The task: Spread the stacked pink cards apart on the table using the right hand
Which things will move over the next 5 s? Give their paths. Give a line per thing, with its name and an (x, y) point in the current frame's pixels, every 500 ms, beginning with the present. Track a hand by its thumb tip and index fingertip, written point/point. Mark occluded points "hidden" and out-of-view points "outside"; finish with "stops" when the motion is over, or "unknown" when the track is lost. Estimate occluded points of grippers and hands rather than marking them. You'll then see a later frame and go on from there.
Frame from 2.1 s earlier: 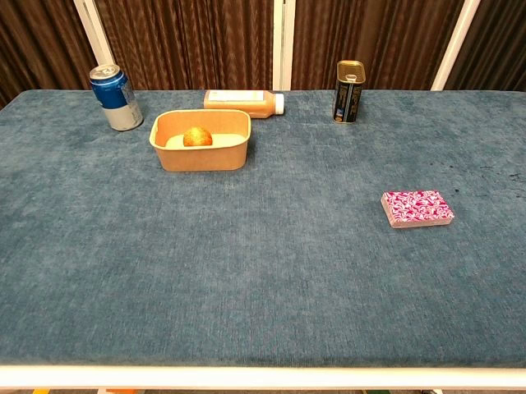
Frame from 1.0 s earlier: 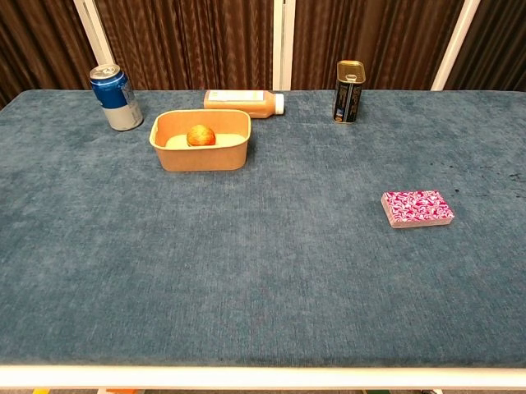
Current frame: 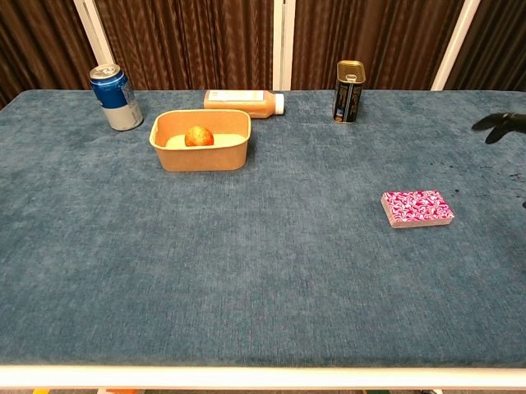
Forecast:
pink patterned card packet: (417, 207) (417, 207) (417, 207) (417, 207) (417, 207) (417, 206) (415, 206) (415, 204) (404, 197) (356, 191) (334, 200)
right robot hand: (524, 205)/(473, 128) (465, 216)/(430, 175) (438, 220)/(407, 181) (432, 225)/(399, 182) (428, 224)/(397, 184) (425, 222)/(400, 187) (425, 222)/(399, 190) (423, 221)/(399, 188) (413, 214)/(390, 179) (368, 211)/(342, 174) (344, 218)/(320, 183)

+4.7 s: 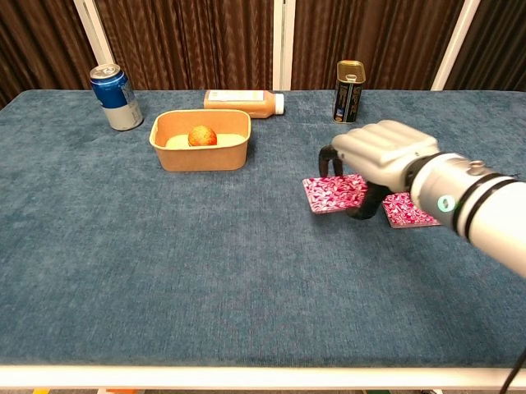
pink patterned card packet: (338, 193) (331, 204) (334, 217) stops
right robot hand: (348, 212)/(323, 176) (340, 222)/(317, 188) (346, 235)/(315, 191) (395, 225)/(362, 183) (427, 222)/(392, 181) (427, 227)/(396, 188) (421, 225)/(395, 192) (421, 224)/(395, 192) (421, 224)/(395, 193) (419, 224)/(394, 192) (419, 221)/(396, 187)

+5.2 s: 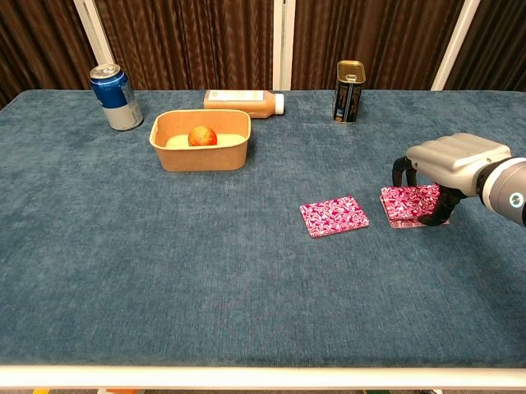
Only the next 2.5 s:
pink patterned card packet: (415, 202) (408, 175) (371, 167) (367, 173) stops
right robot hand: (420, 219)/(397, 185) (413, 190)/(390, 158) (375, 184)/(354, 153) (376, 183)/(349, 146) (409, 172)/(376, 115) (508, 175)/(465, 80)

